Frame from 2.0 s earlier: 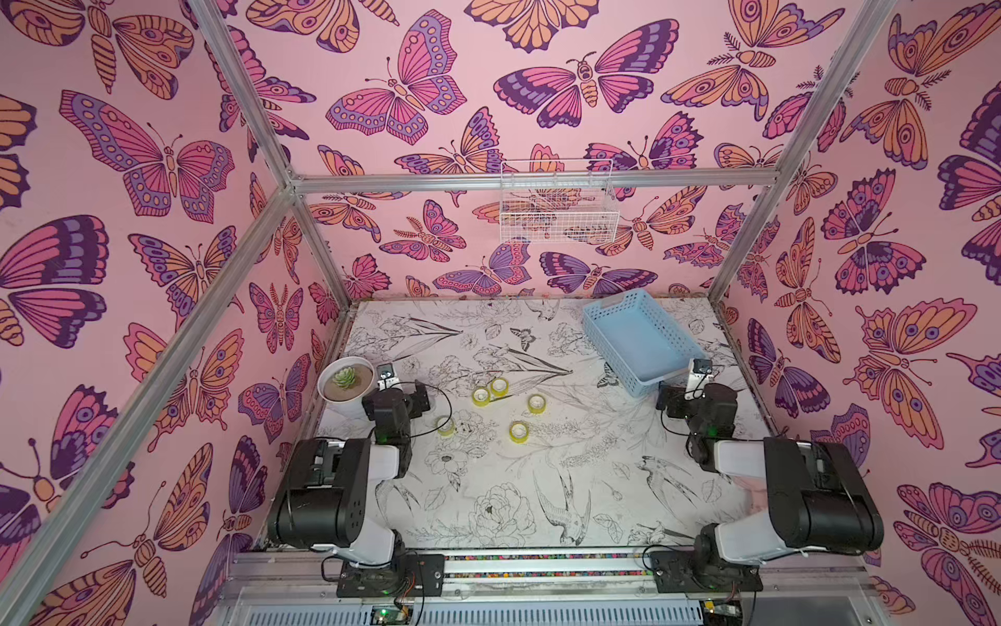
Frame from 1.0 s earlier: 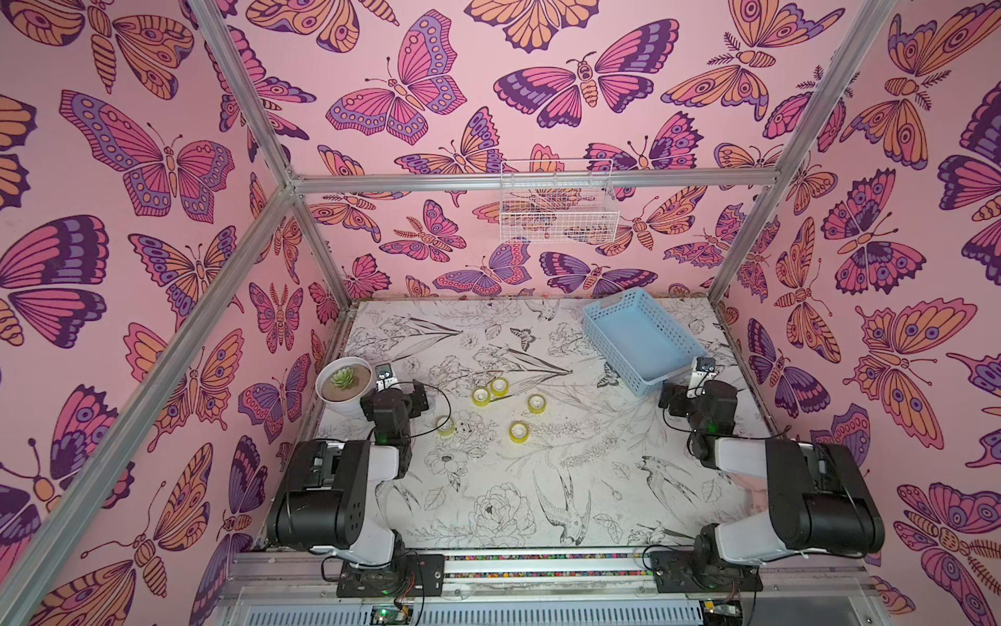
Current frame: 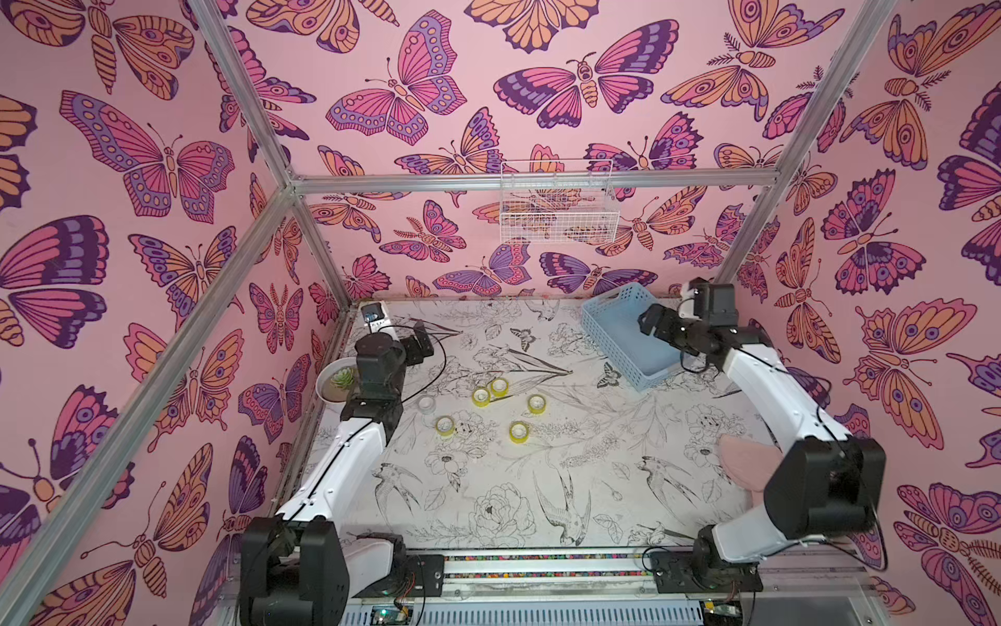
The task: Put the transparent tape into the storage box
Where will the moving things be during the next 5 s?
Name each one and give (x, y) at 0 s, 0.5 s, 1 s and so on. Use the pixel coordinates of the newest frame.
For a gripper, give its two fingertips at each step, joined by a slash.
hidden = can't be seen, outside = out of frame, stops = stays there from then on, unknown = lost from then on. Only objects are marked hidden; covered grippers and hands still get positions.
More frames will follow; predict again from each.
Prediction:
blue plastic basket: (640, 335) (640, 335) (637, 338) (627, 347) (607, 360) stops
robot's left gripper: (381, 332)/(422, 323) (390, 335)/(431, 325) (407, 341)/(445, 331) (412, 340)/(450, 330) (424, 339)/(459, 326) (439, 338)/(472, 326) (442, 341)/(476, 332) (441, 360)/(477, 354) (450, 385)/(487, 380) stops
robot's right gripper: (640, 319)/(673, 335) (603, 345)/(636, 353) (597, 349)/(615, 349) (594, 358)/(596, 357) (584, 384)/(586, 382) (582, 387)/(587, 383) (570, 388)/(600, 367) (524, 387)/(548, 371) (521, 409)/(544, 394) stops

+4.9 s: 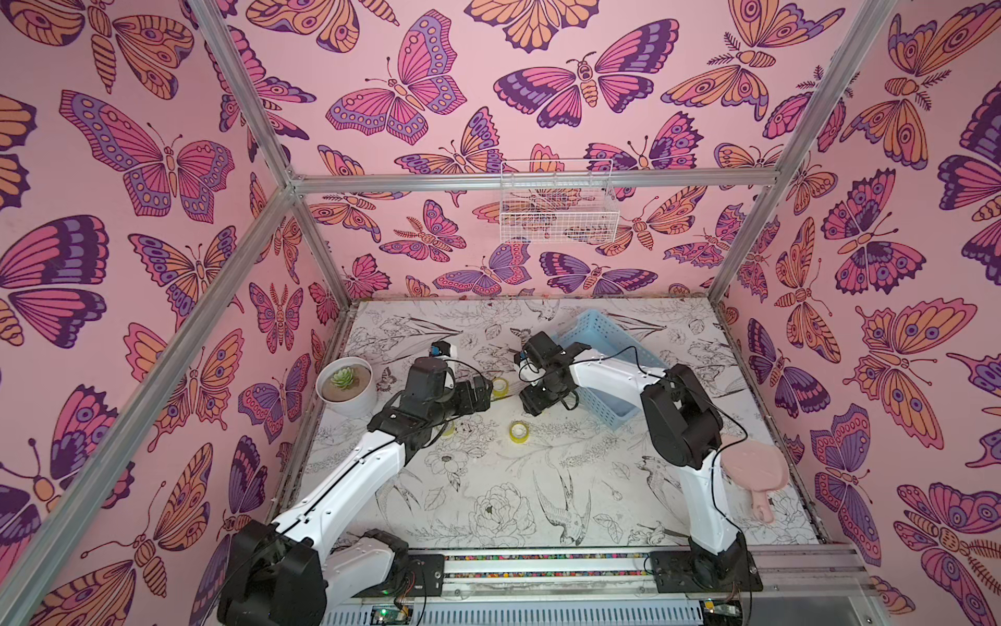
yellowish tape roll: (518, 432) (518, 432) (518, 432) (518, 432) (518, 432) (518, 433) (518, 433) (524, 401) (557, 353) (579, 343) (585, 347)
robot's left gripper: (455, 389)/(491, 384) (454, 386)/(490, 382) (451, 381)/(488, 377) (442, 367)/(481, 362) (441, 369)/(480, 363) (441, 370)/(480, 364) (441, 370)/(479, 365) (437, 369)/(476, 364) (443, 364)/(482, 361) (451, 365)/(490, 362) (455, 363)/(493, 361)
robot's right gripper: (525, 411)/(543, 399) (532, 396)/(535, 393) (530, 396)/(538, 391) (515, 418)/(525, 409) (512, 430)/(522, 420) (519, 433)/(528, 425) (522, 429)/(524, 427) (525, 402)/(528, 400) (560, 346)/(564, 345) (582, 341)/(585, 341) (591, 344)/(594, 343)

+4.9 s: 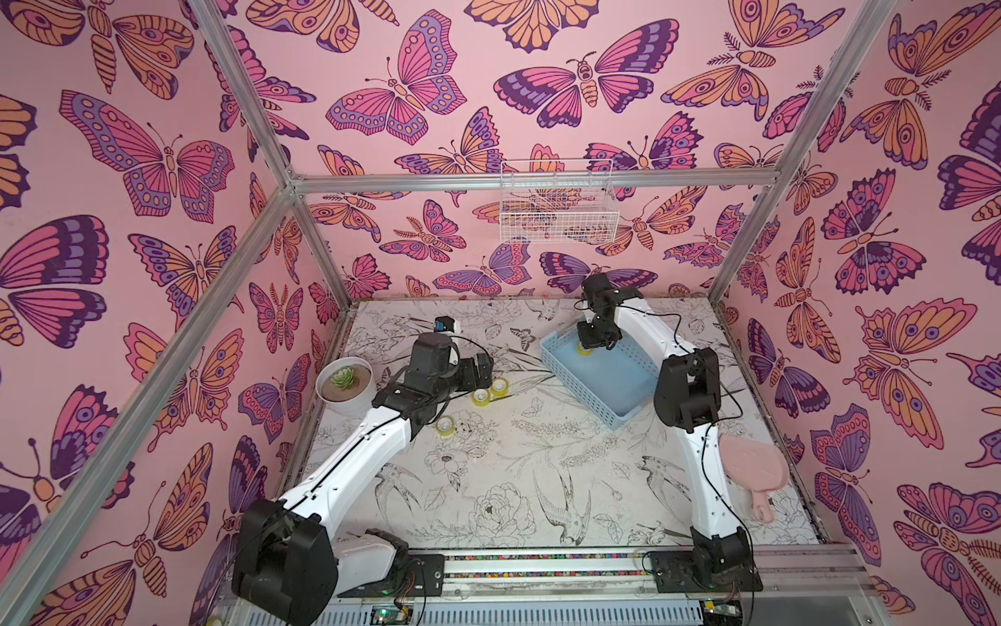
yellowish tape roll: (480, 396) (480, 396) (480, 396) (480, 396) (480, 396) (480, 396) (480, 396) (480, 396) (482, 396) (486, 370) (499, 368)
robot's left gripper: (455, 363)/(493, 361) (457, 365)/(495, 362) (457, 364)/(495, 362) (454, 366)/(491, 364) (460, 398)/(487, 391) (461, 401)/(480, 396) (464, 395)/(479, 391) (473, 396)/(480, 394) (474, 396)/(477, 395) (468, 374)/(471, 373) (502, 325)/(503, 325)
robot's right gripper: (589, 345)/(592, 344) (592, 346)/(595, 345) (588, 345)/(598, 343) (588, 329)/(599, 328) (571, 332)/(582, 329) (569, 335)/(579, 332) (569, 337)/(579, 334) (569, 339)/(579, 336) (570, 341)/(580, 338) (575, 338)/(585, 335) (609, 329)/(620, 328)

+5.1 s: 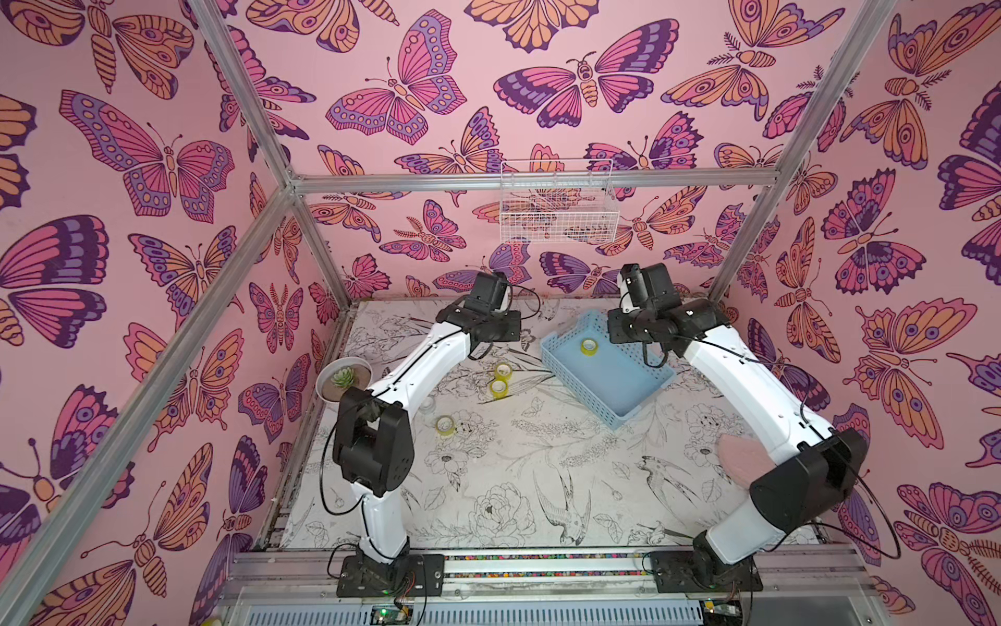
yellowish tape roll: (504, 372) (505, 372) (505, 372) (505, 372) (505, 372) (506, 367) (512, 339) (567, 353) (597, 360) stops
robot's left gripper: (512, 327)/(513, 327) (469, 347)/(470, 347) (428, 374)/(455, 365) (428, 376)/(456, 366) (429, 377)/(457, 367) (430, 374)/(458, 365) (429, 369)/(457, 361) (444, 372)/(471, 366) (459, 372)/(484, 367) stops
robot's right gripper: (611, 326)/(622, 325) (550, 346)/(563, 344) (503, 366)/(515, 361) (503, 365)/(514, 360) (504, 372)/(512, 368) (509, 370)/(512, 369) (511, 340)/(514, 338) (578, 340)/(582, 339) (603, 359)/(608, 358) stops

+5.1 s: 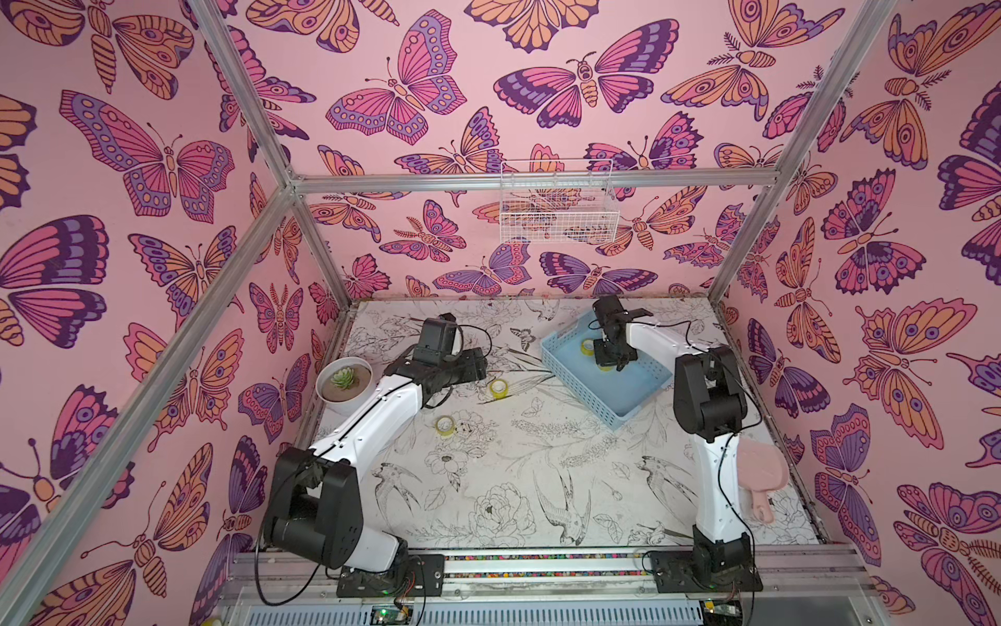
blue plastic basket: (607, 369) (607, 369) (607, 369) (607, 369) (607, 369) (607, 369) (607, 369) (606, 370) (604, 372) (591, 388) (566, 397)
yellowish tape roll: (497, 388) (497, 388) (497, 388) (497, 388) (498, 388) (501, 389) (509, 374) (530, 333) stops
robot's left gripper: (461, 368)/(487, 362) (463, 371)/(489, 366) (474, 400)/(495, 396) (481, 391)/(497, 389) (487, 390)/(502, 390) (492, 389)/(496, 389) (496, 364)/(501, 364) (522, 325)/(526, 326) (520, 334)/(524, 334) (517, 333)/(522, 333) (511, 333)/(515, 333)
robot's right gripper: (608, 362)/(615, 361) (604, 358)/(617, 357) (577, 326)/(590, 324) (580, 338)/(592, 336) (583, 337)/(595, 335) (587, 339)/(598, 336) (597, 334)/(608, 332) (595, 365)/(604, 364) (579, 385)/(586, 385) (556, 415)/(562, 413) (535, 432)/(541, 429)

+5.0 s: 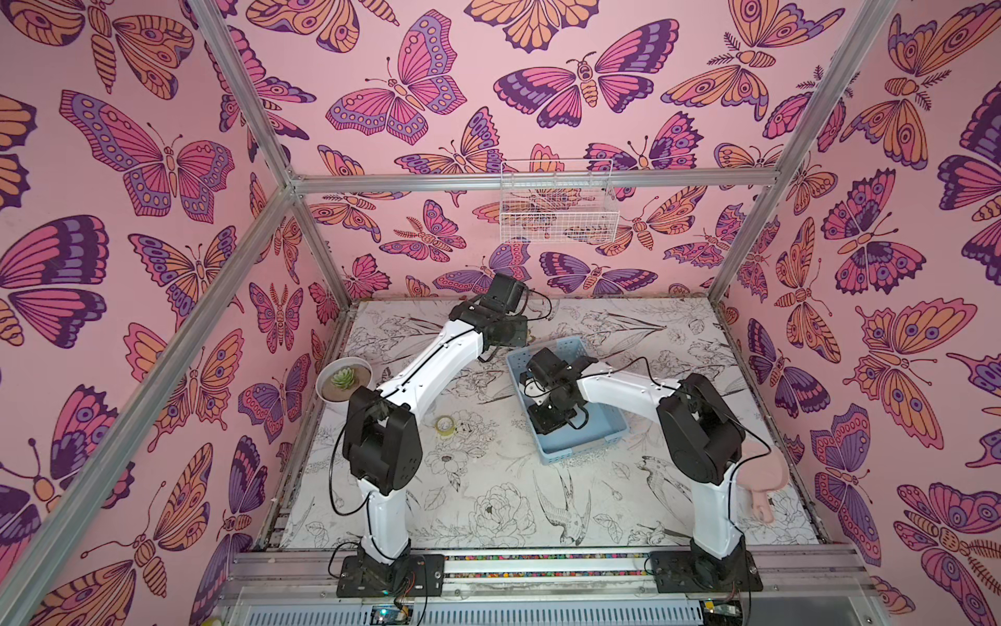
yellowish tape roll: (524, 336) hidden (543, 362) (541, 376) (536, 381) (534, 382) (534, 382) (533, 382) hidden (533, 382) (533, 382)
robot's left gripper: (511, 333)/(515, 333) (501, 329)/(506, 329) (533, 357)/(537, 358) (535, 373)/(539, 374) (531, 380)/(535, 380) (526, 378)/(538, 381) (529, 357)/(543, 360) (470, 371)/(485, 370) (420, 389)/(436, 382) (399, 400)/(414, 392) (399, 400)/(415, 393)
robot's right gripper: (535, 432)/(541, 429) (550, 398)/(559, 395) (599, 341)/(610, 340) (598, 347)/(609, 346) (596, 348)/(606, 347) (594, 349)/(605, 348) (591, 347)/(602, 346) (546, 353)/(555, 349) (483, 410)/(491, 404) (445, 429)/(452, 422) (440, 422)/(448, 414)

